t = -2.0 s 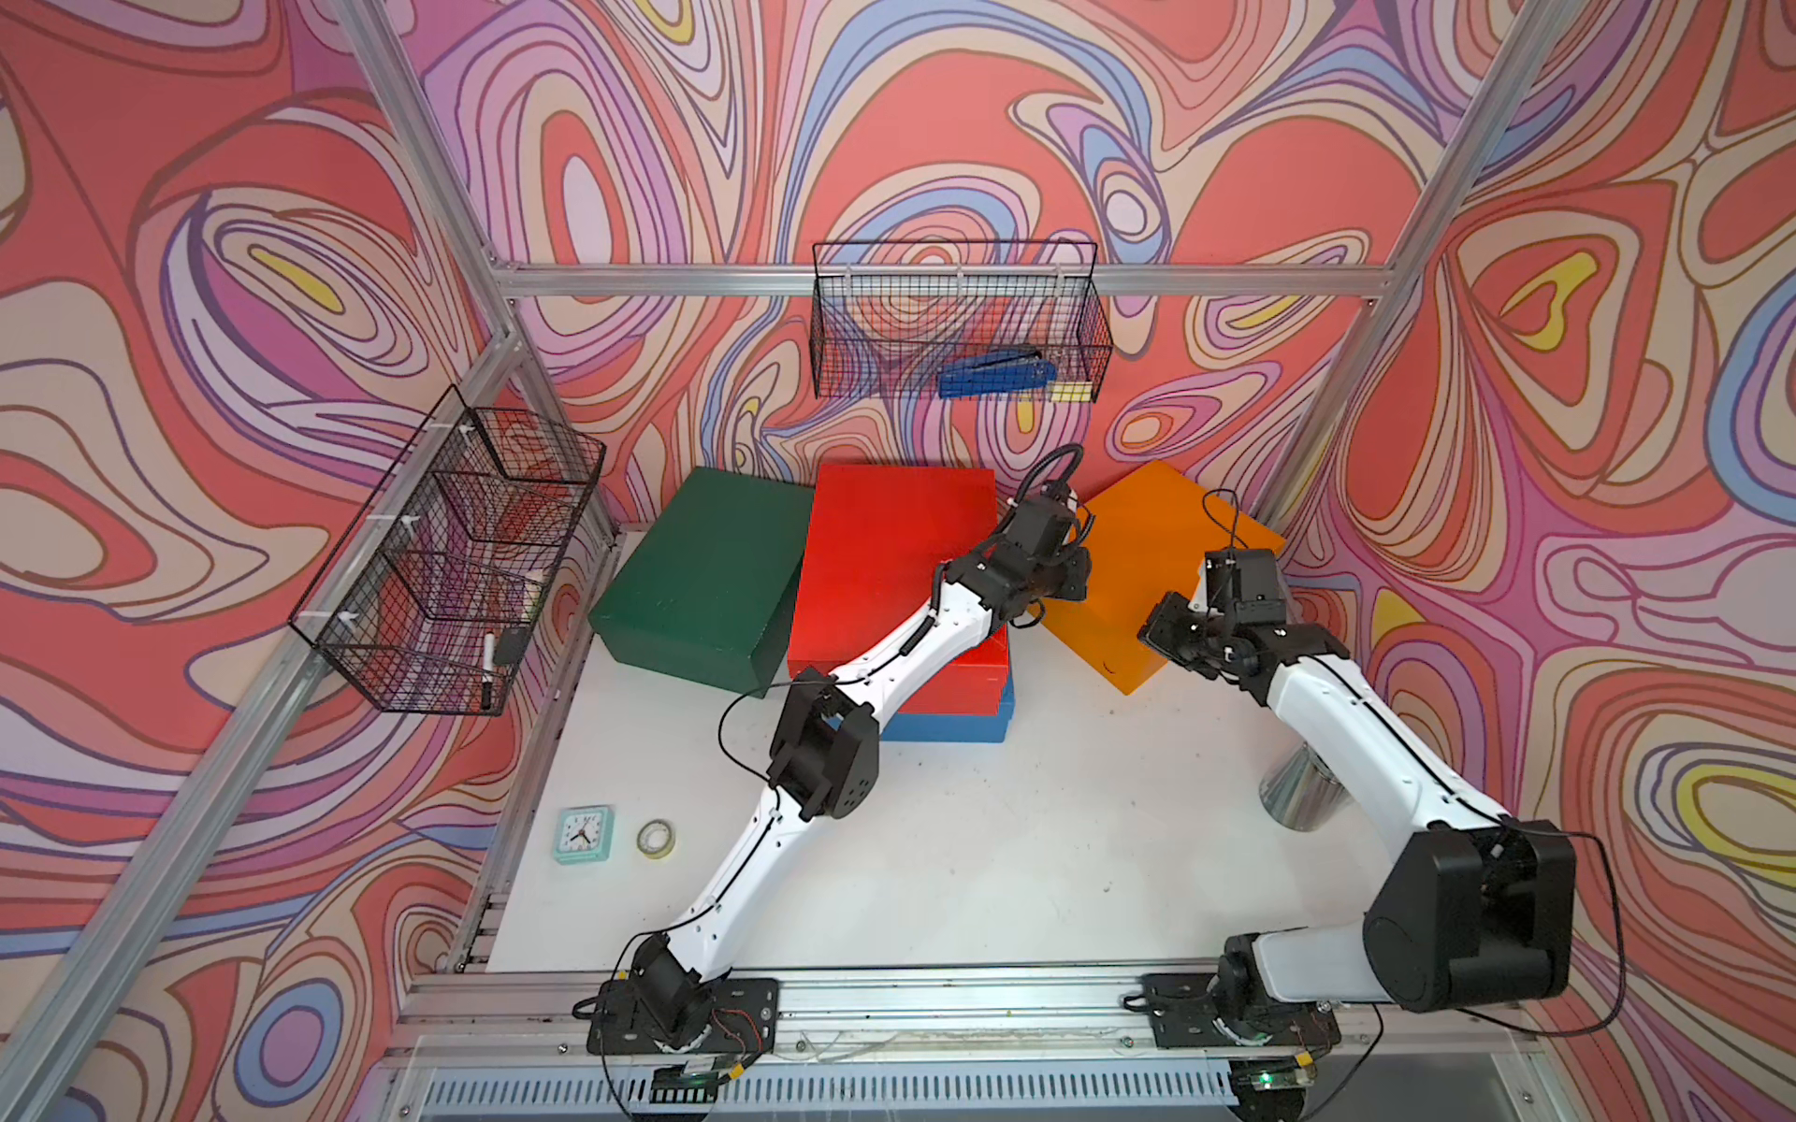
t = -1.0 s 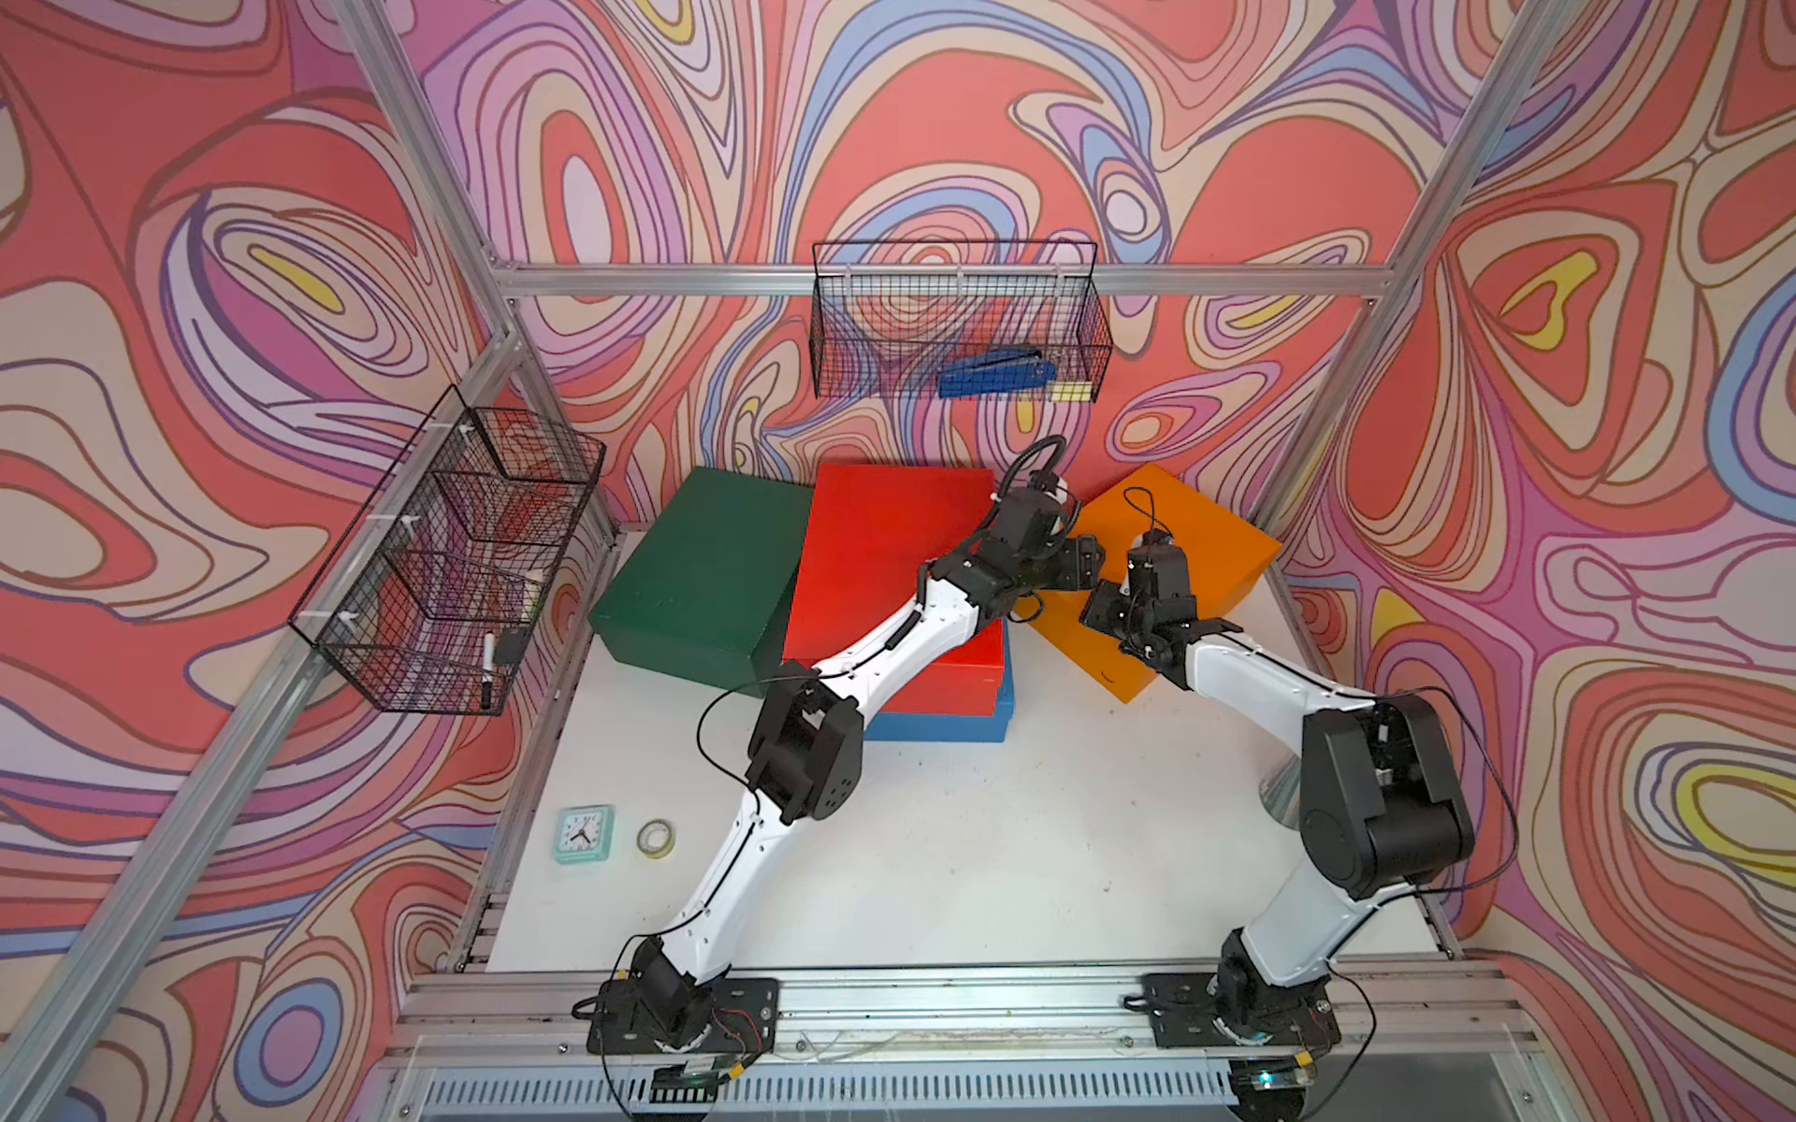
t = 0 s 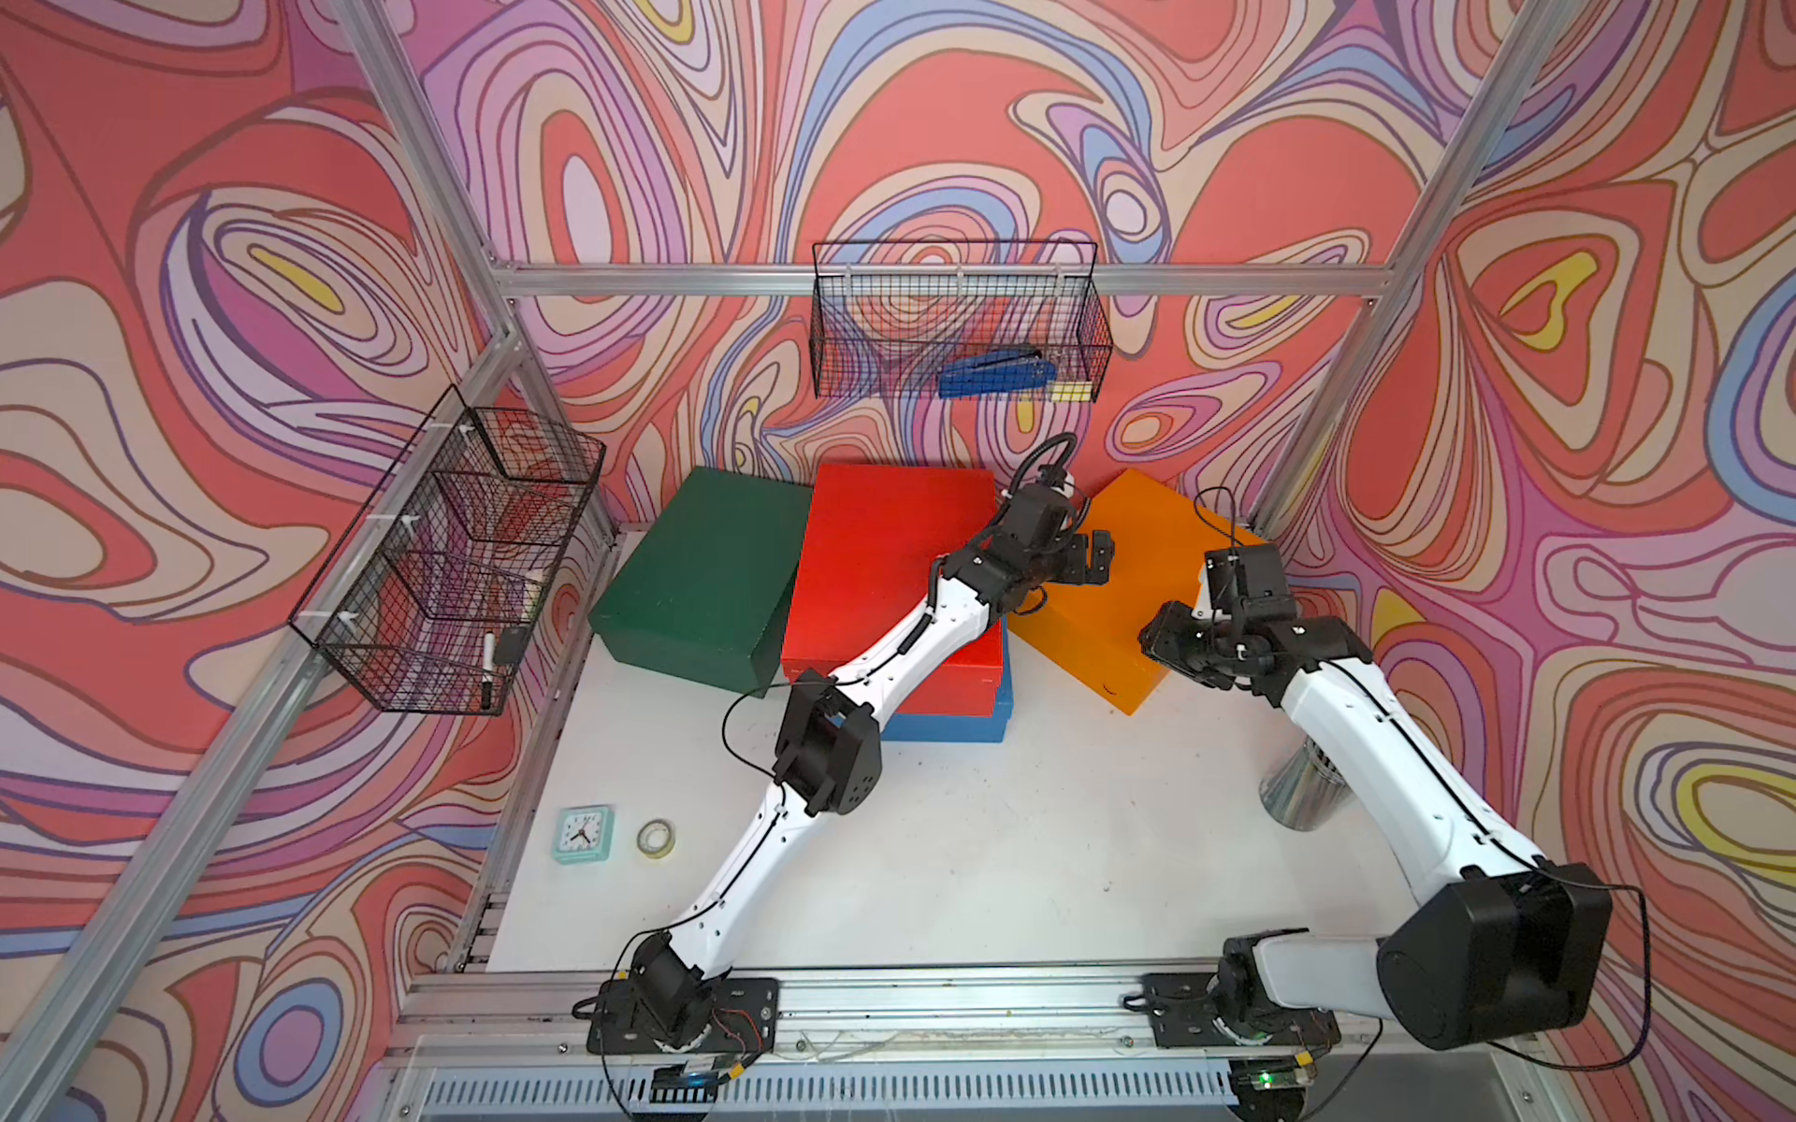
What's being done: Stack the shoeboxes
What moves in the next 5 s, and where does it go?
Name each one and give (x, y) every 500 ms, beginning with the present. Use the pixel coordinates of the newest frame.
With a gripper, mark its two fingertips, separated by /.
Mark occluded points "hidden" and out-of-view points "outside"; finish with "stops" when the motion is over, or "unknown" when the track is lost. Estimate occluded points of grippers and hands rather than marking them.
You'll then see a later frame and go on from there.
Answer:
red shoebox: (895, 586) (895, 586) (890, 586) (870, 583) (850, 583) (850, 583) (849, 584) (843, 588) stops
robot's left gripper: (1052, 542)/(1112, 546) (1037, 554)/(1094, 558) (1060, 538)/(1120, 541) (1048, 516)/(1113, 516) (1024, 525)/(1090, 521) (1019, 556)/(1081, 553) (1014, 568)/(1072, 561) (1022, 580)/(1071, 568) (1029, 610)/(1073, 599) (1022, 612)/(1071, 601) (1042, 566)/(1098, 557)
robot's right gripper: (1144, 636)/(1175, 652) (1141, 634)/(1163, 647) (1080, 687)/(1081, 688) (977, 708)/(978, 708) (1014, 684)/(1016, 684) (1117, 649)/(1141, 663) (1131, 628)/(1166, 653) (1144, 627)/(1180, 653) (1154, 650)/(1191, 678) (1176, 670)/(1220, 698) (1163, 648)/(1210, 676)

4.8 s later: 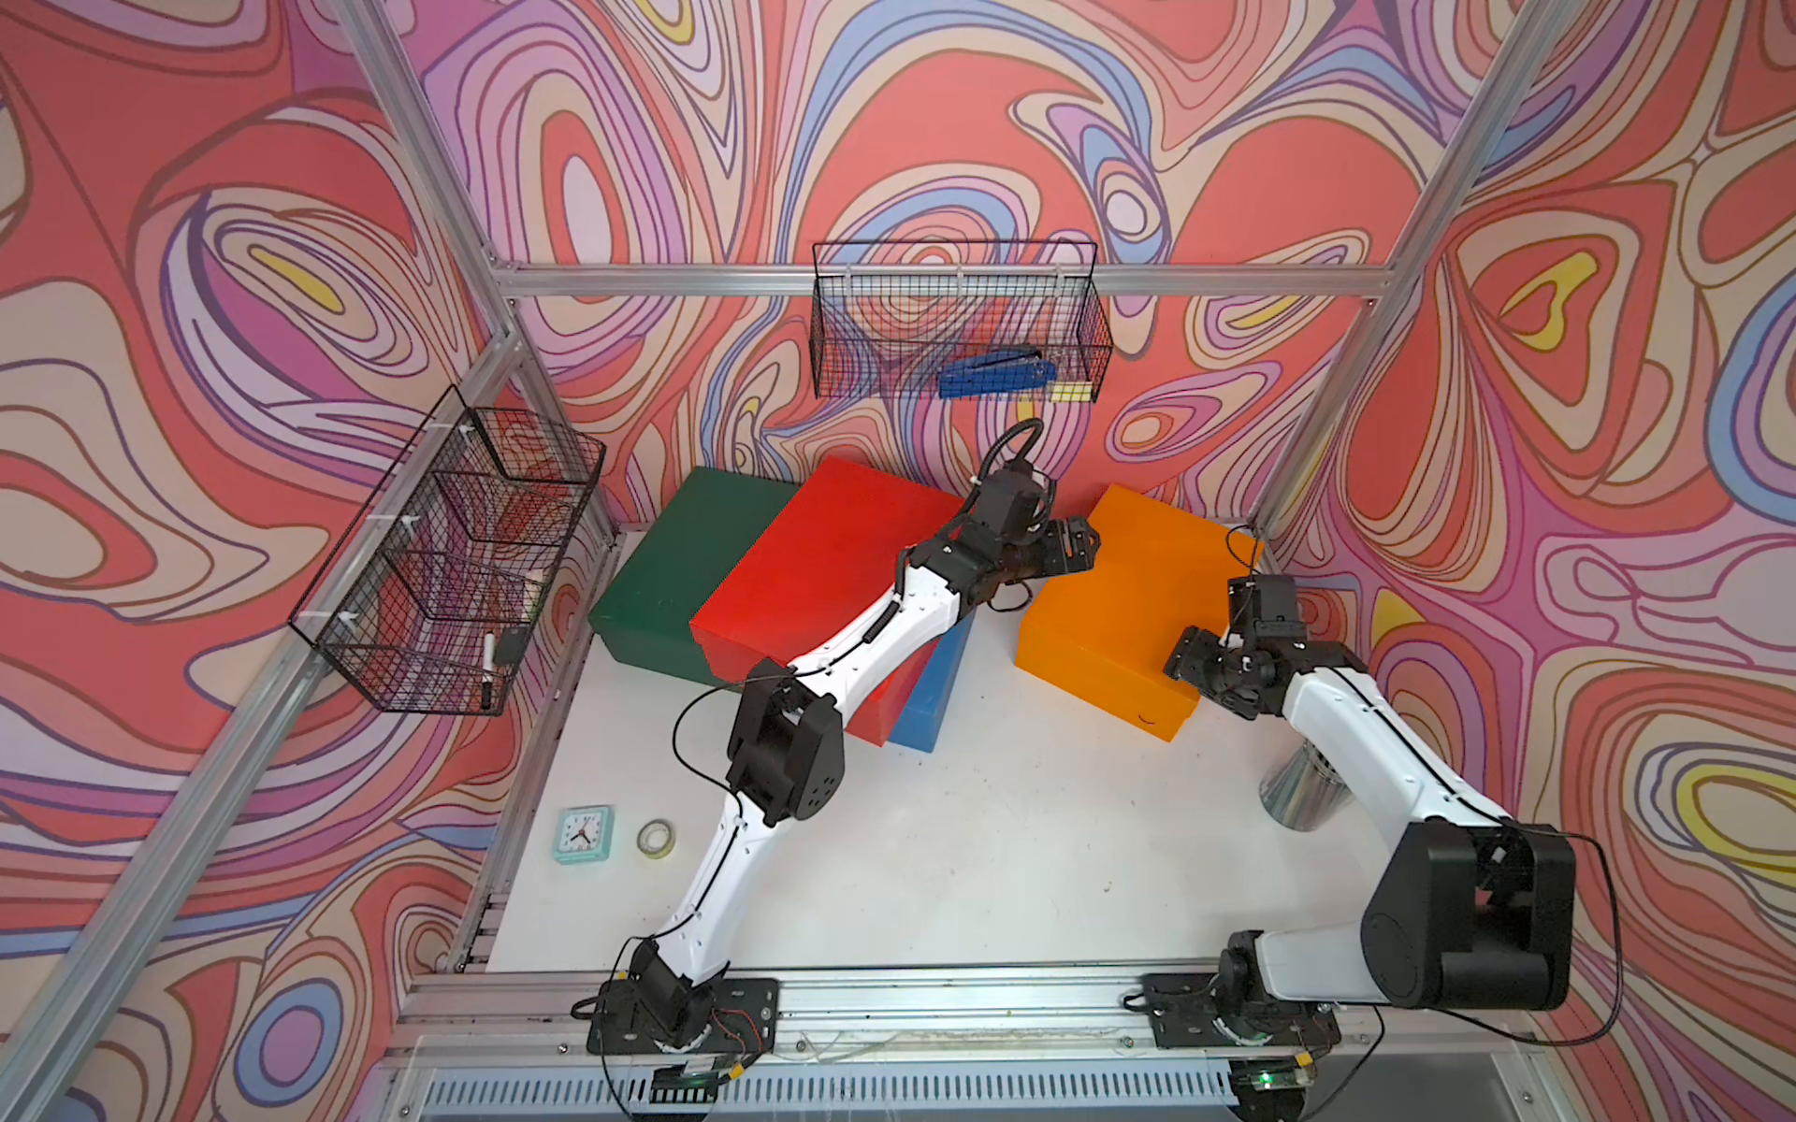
orange shoebox: (1137, 609) (1126, 604) (1115, 604) (1108, 624) (1105, 635) (1099, 627) (1090, 628) (1094, 643) (1104, 629) (1108, 591) (1106, 554)
robot's left gripper: (1043, 551)/(1099, 540) (1031, 597)/(1086, 589) (1016, 612)/(1066, 605) (1002, 646)/(1057, 641) (1026, 590)/(1089, 587) (1013, 600)/(1071, 596) (1015, 605)/(1067, 597) (1015, 600)/(1067, 592) (1027, 575)/(1082, 566) (1020, 534)/(1080, 527) (990, 504)/(1056, 499)
robot's right gripper: (1173, 661)/(1221, 688) (1156, 632)/(1197, 660) (1145, 641)/(1183, 666) (1133, 690)/(1176, 715) (1143, 659)/(1189, 687) (1131, 630)/(1181, 664) (1128, 630)/(1167, 662) (1123, 654)/(1163, 688) (1134, 651)/(1170, 683) (1131, 627)/(1170, 656) (1102, 622)/(1144, 647)

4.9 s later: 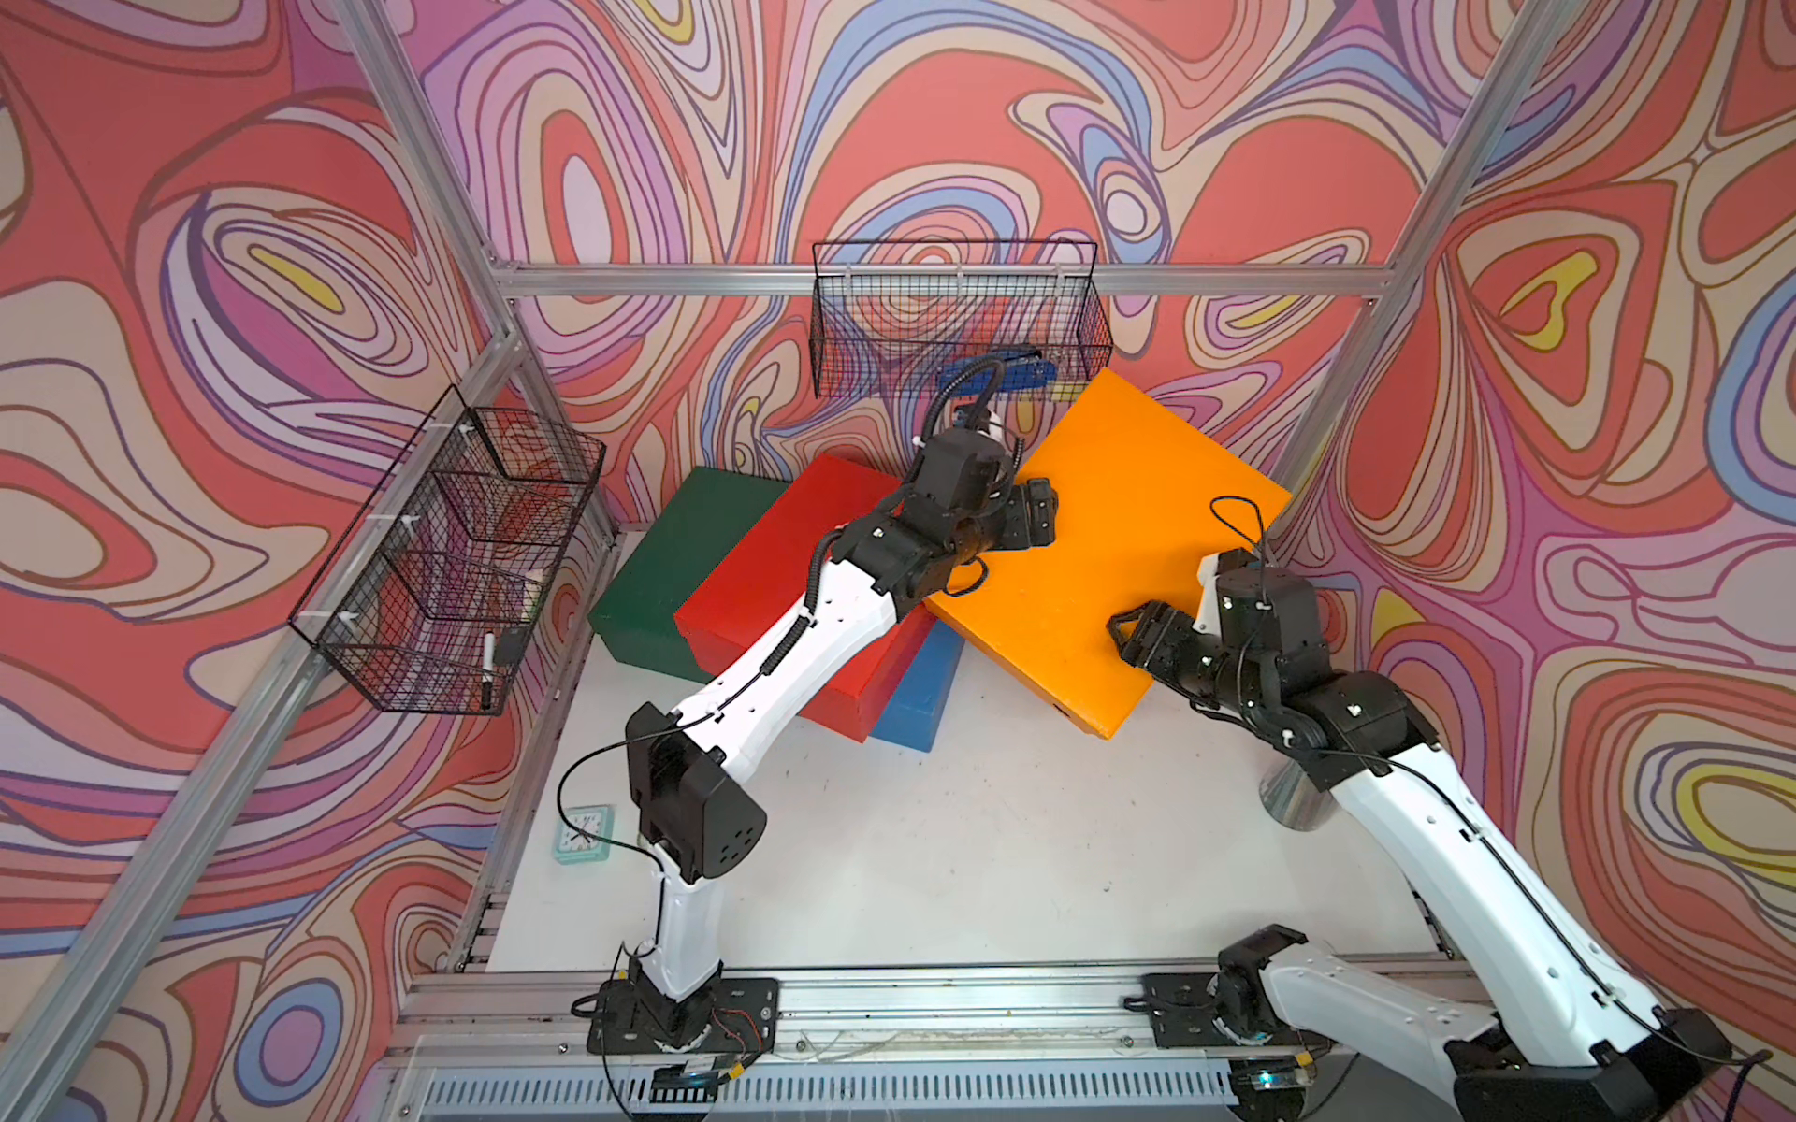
orange shoebox: (1108, 555) (1096, 549) (1023, 522) (909, 496) (847, 487) (818, 481) (789, 475) (769, 492) (773, 519) stops
robot's left gripper: (997, 507)/(1062, 502) (977, 490)/(1047, 487) (892, 484)/(972, 478) (746, 500)/(838, 483) (718, 490)/(807, 467) (720, 493)/(802, 466) (689, 507)/(768, 472) (683, 536)/(756, 497) (697, 586)/(762, 543) (705, 580)/(772, 537) (713, 577)/(781, 535)
robot's right gripper: (1108, 622)/(1150, 647) (1092, 630)/(1136, 651) (1029, 636)/(1078, 646) (900, 608)/(948, 610) (883, 582)/(933, 582) (892, 534)/(937, 540) (861, 535)/(901, 544) (853, 520)/(891, 532) (855, 475)/(890, 487) (857, 464)/(894, 477) (860, 461)/(897, 477)

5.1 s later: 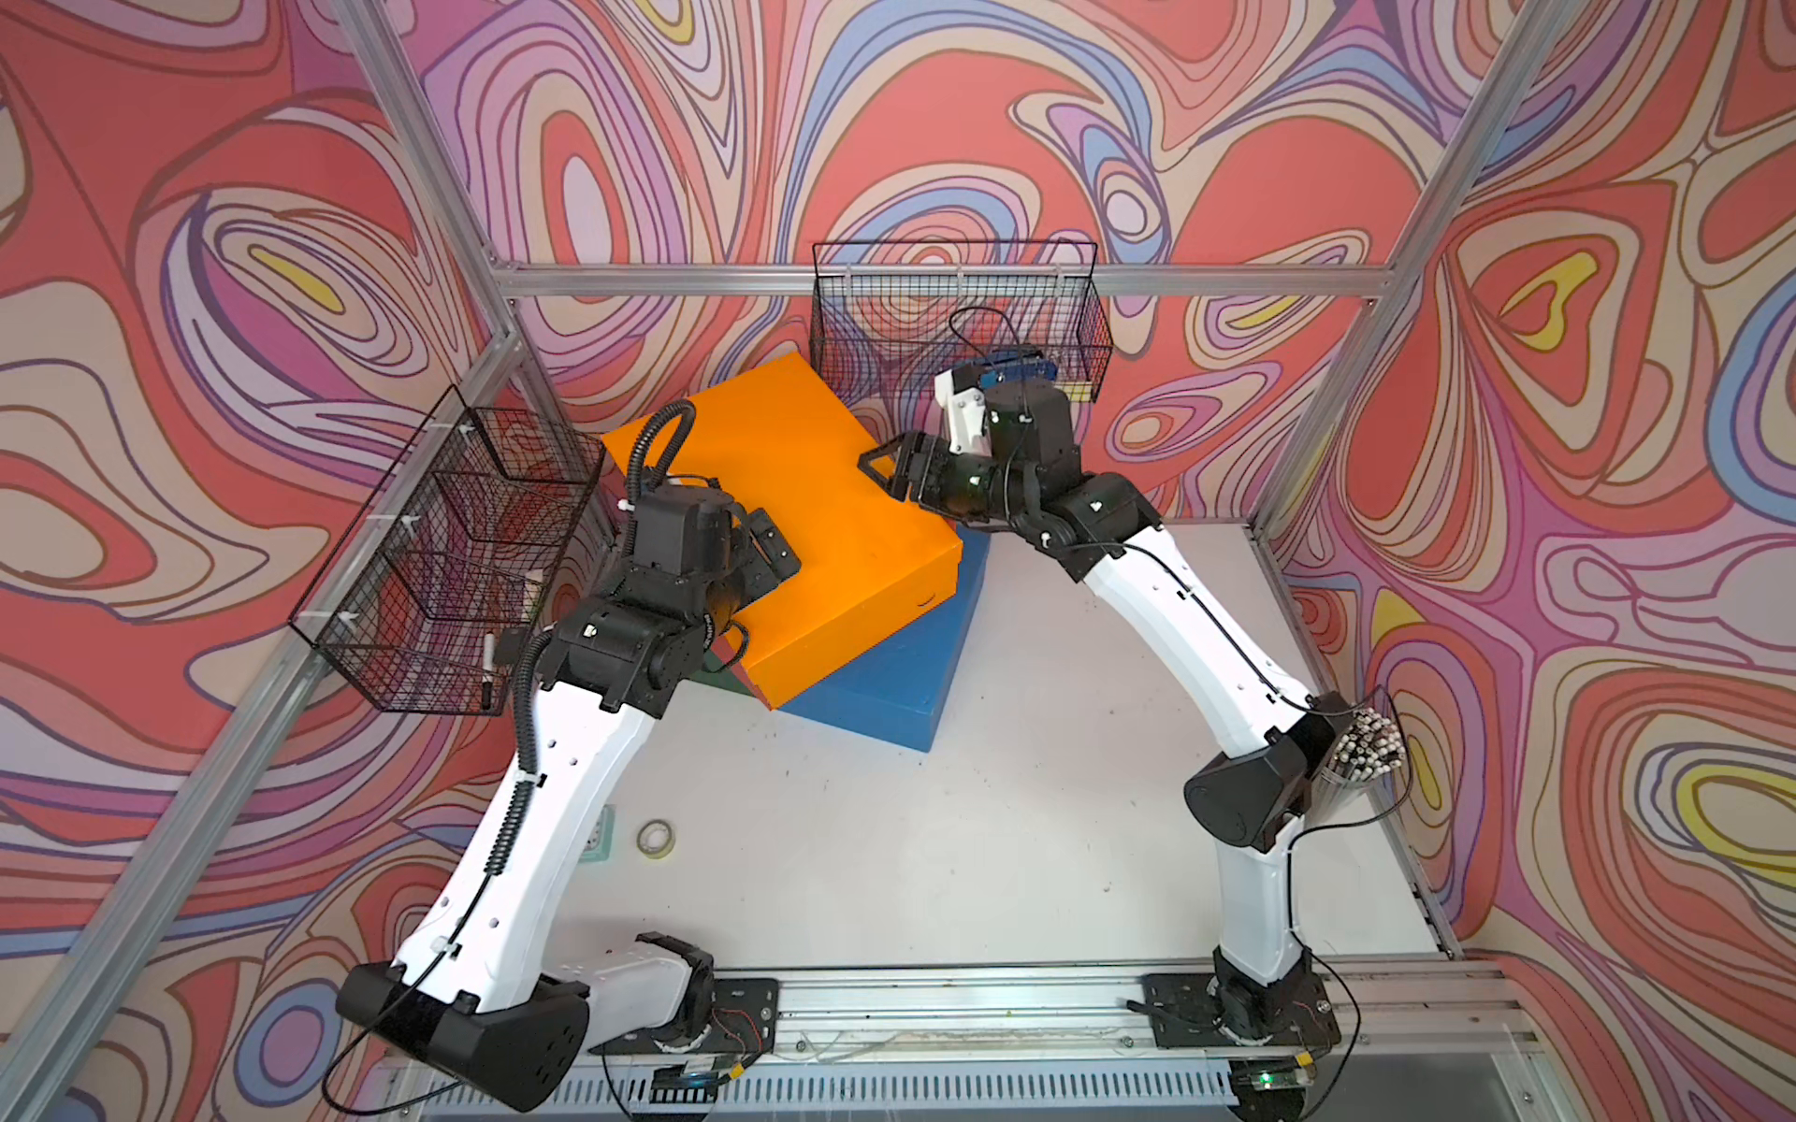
orange shoebox: (783, 530) (788, 528) (817, 527) (822, 527) (823, 527) (824, 527) (824, 527) (819, 527) (819, 527) (817, 524) (810, 514)
robot's left gripper: (713, 575)/(780, 532) (701, 558)/(768, 514) (724, 539)/(788, 497) (714, 532)/(780, 491) (708, 494)/(725, 483) (744, 474)/(744, 474) (728, 478)/(728, 478) (717, 478)/(721, 476) (669, 485)/(677, 481) (672, 529)/(676, 527) (622, 512)/(672, 481)
robot's right gripper: (859, 461)/(896, 477) (860, 452)/(903, 473) (896, 468)/(939, 489) (905, 460)/(952, 477) (923, 451)/(941, 456) (911, 471)/(912, 471) (912, 483)/(913, 483) (921, 482)/(922, 483) (958, 497)/(959, 497) (947, 537)/(949, 537) (899, 562)/(900, 562)

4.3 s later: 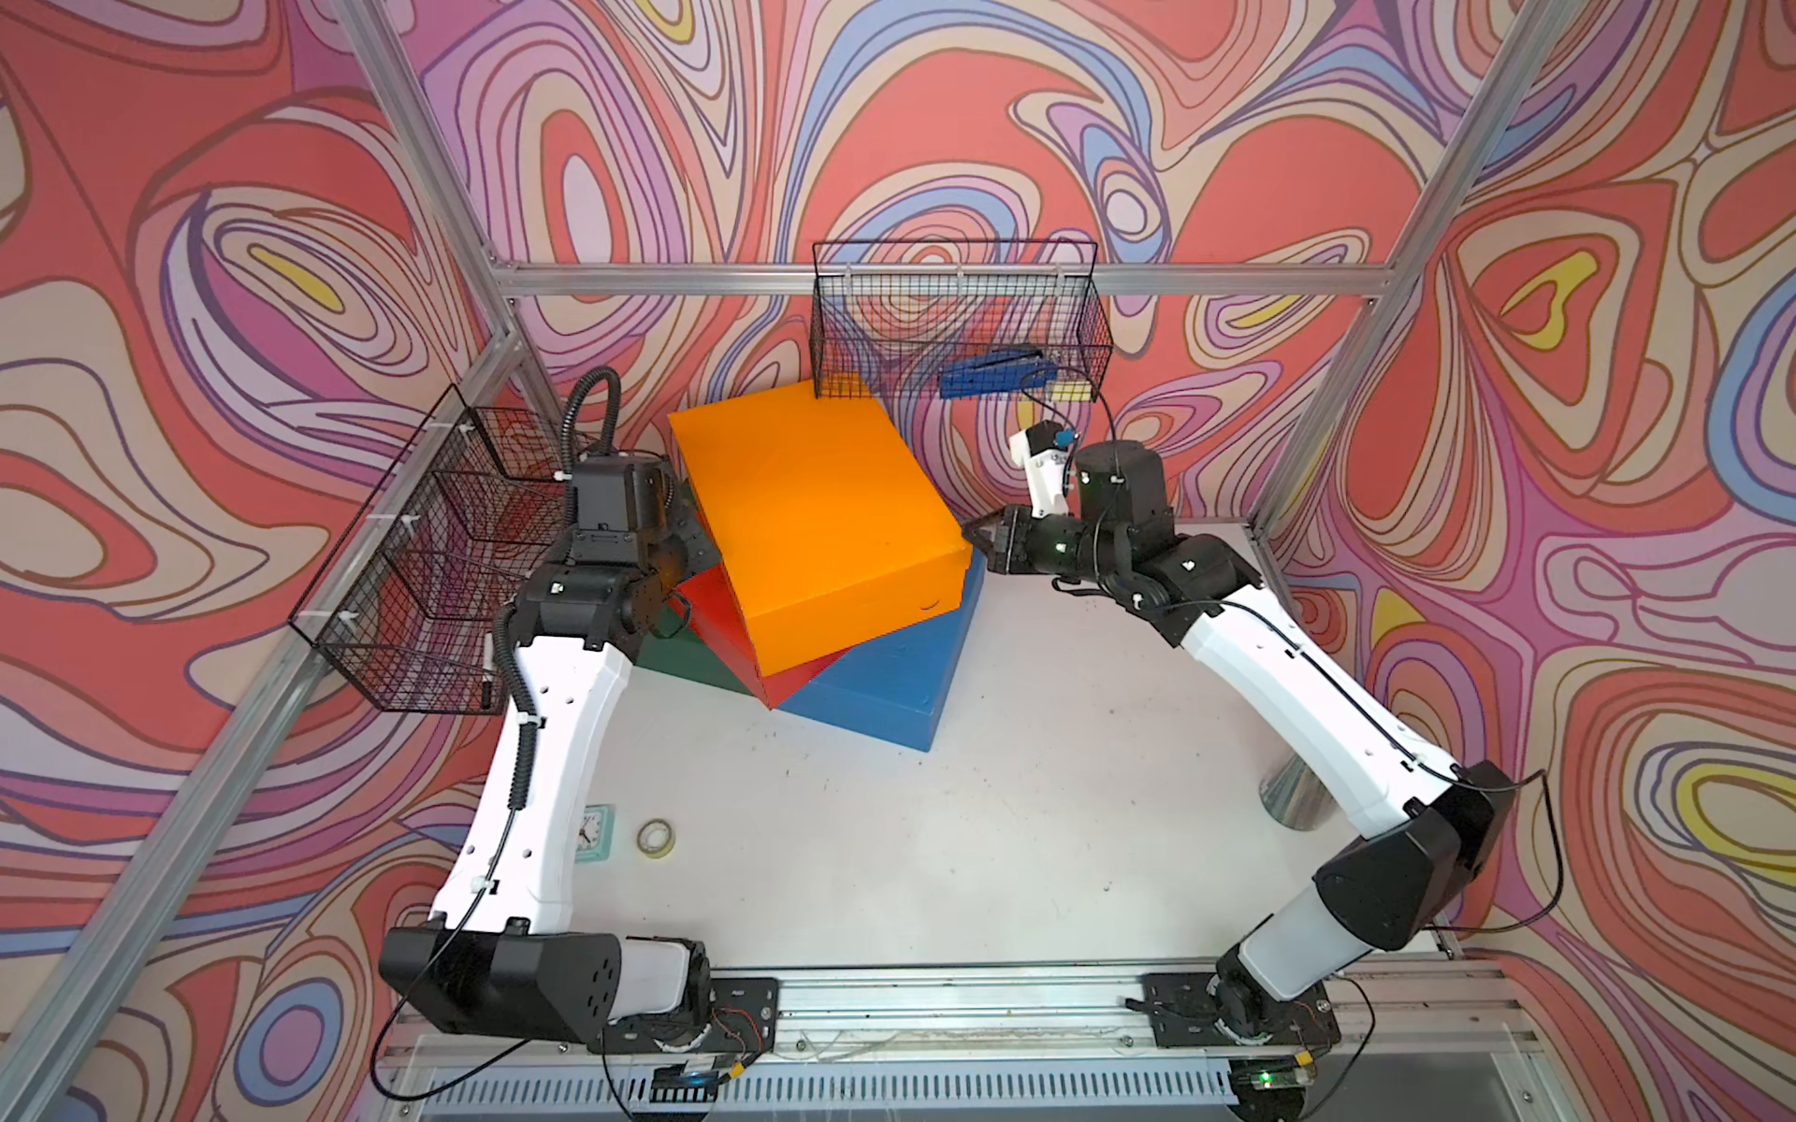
robot's left gripper: (681, 536)/(681, 536) (638, 518)/(671, 499) (641, 497)/(662, 484) (632, 540)/(632, 540) (644, 600)/(644, 600) (647, 613)/(648, 612) (637, 625)/(637, 625) (647, 602)/(647, 602) (649, 572)/(649, 572) (619, 546)/(619, 546) (621, 491)/(621, 491)
robot's right gripper: (964, 530)/(966, 530) (918, 549)/(919, 549) (897, 605)/(898, 605) (932, 671)/(934, 671) (885, 729)/(886, 729) (936, 738)/(937, 738) (980, 714)/(982, 714) (988, 704)/(989, 705) stops

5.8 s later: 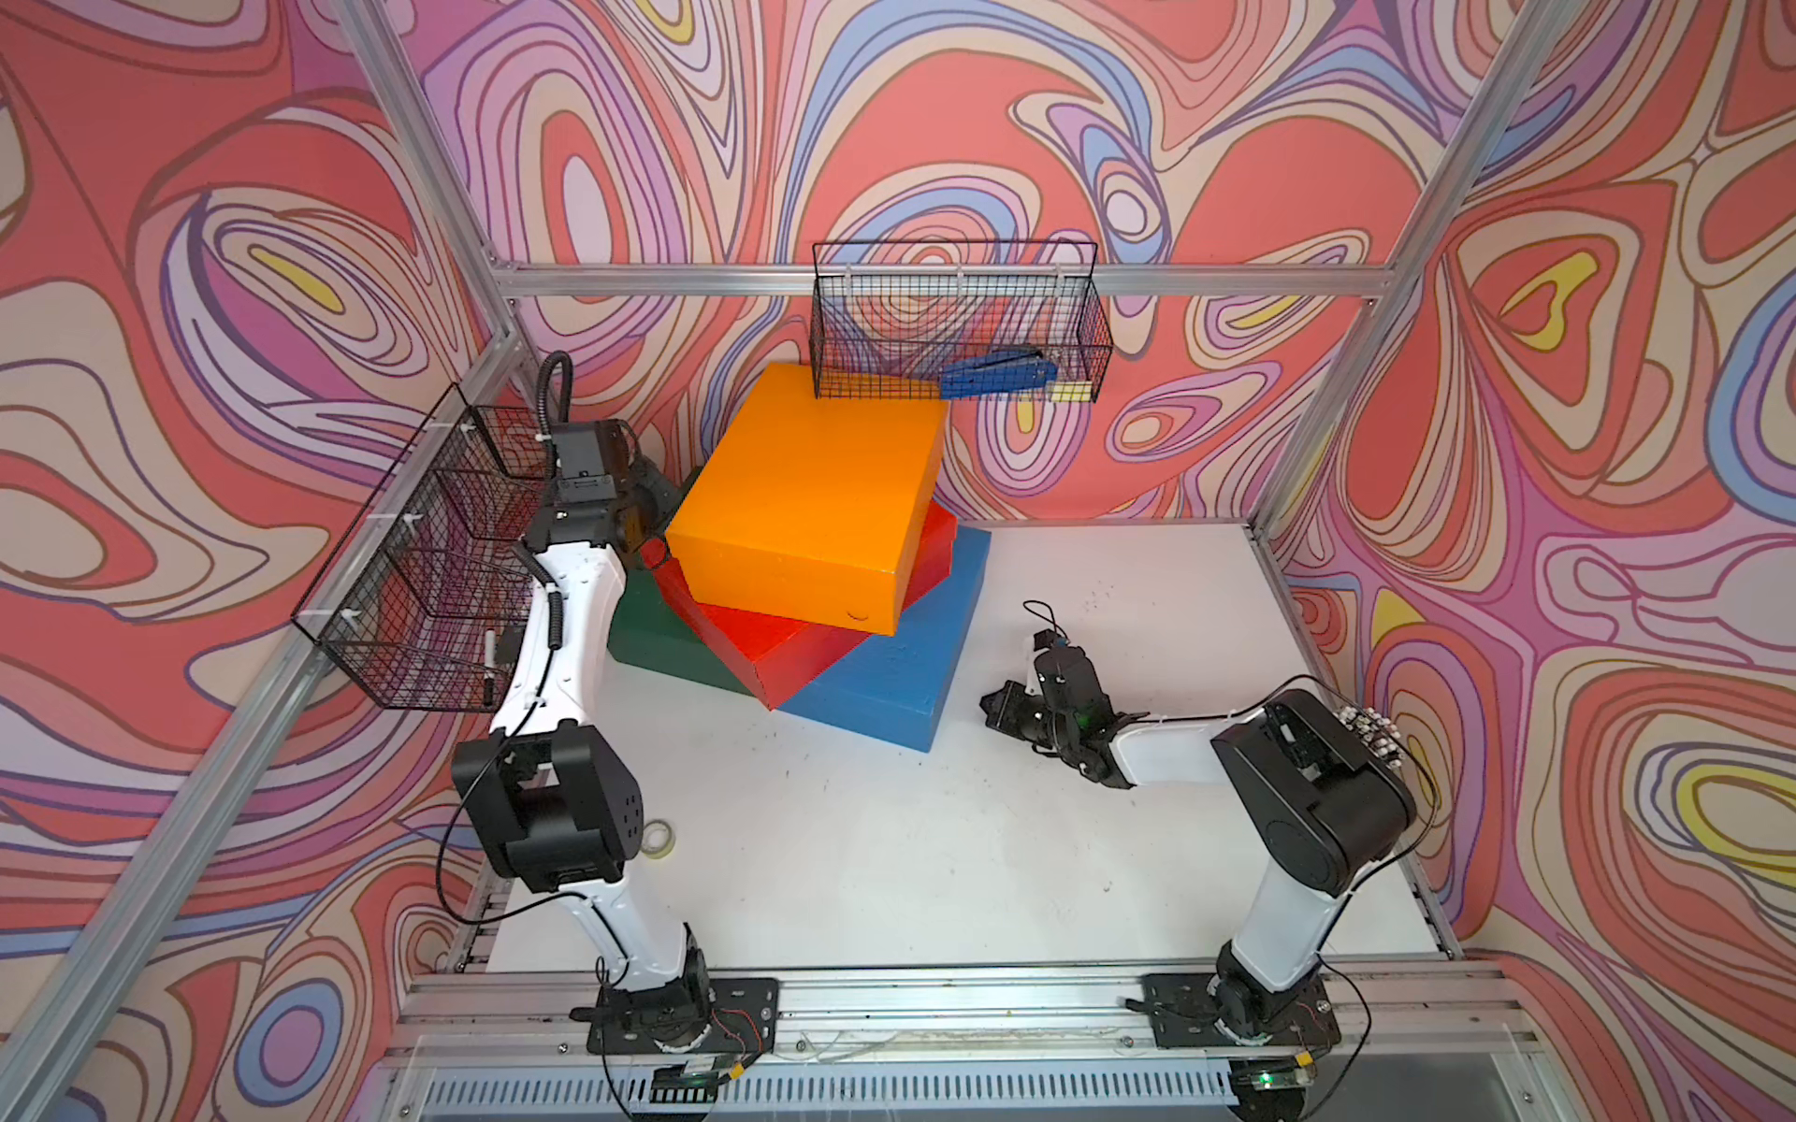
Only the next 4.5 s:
orange shoebox: (814, 502) (817, 504) (819, 505) (819, 505) (821, 506) (843, 512) (881, 523) stops
red shoebox: (803, 578) (803, 578) (803, 578) (803, 578) (805, 580) (819, 587) (838, 596) stops
robot's left gripper: (655, 493)/(655, 493) (649, 496)/(649, 496) (658, 492)/(658, 492) (656, 503)/(656, 503) (671, 523)/(671, 523) (680, 543)/(680, 543) (713, 577)/(713, 577) (705, 602)/(711, 596) (704, 695)/(704, 695) (702, 733)/(702, 733)
robot's right gripper: (983, 700)/(984, 701) (981, 703)/(982, 703) (982, 699)/(983, 699) (980, 699)/(982, 699) (983, 701)/(984, 702) (990, 703)/(991, 703) (1015, 683)/(1016, 684) (1026, 670)/(1027, 671) (1023, 654)/(1024, 655) (1020, 656)/(1021, 657)

